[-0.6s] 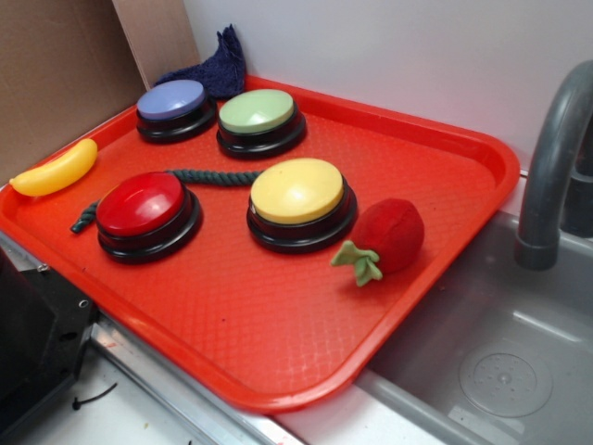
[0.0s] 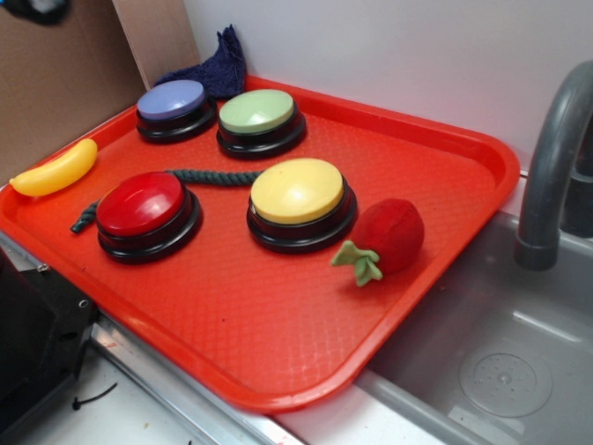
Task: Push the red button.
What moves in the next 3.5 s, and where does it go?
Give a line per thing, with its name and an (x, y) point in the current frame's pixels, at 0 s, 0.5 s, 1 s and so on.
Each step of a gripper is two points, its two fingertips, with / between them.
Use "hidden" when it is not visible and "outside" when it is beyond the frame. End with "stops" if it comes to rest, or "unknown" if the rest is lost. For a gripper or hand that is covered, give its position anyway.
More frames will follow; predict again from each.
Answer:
red button: (148, 217) (148, 217) (148, 217) (145, 219) (141, 222) (136, 226) stops
robot's right gripper: (9, 10)/(59, 23) (93, 116)/(147, 134) (116, 154)/(161, 174) (157, 175)/(196, 197) (139, 171)/(179, 196) (97, 130)/(140, 156) (68, 112)/(110, 134) (44, 98)/(87, 119)

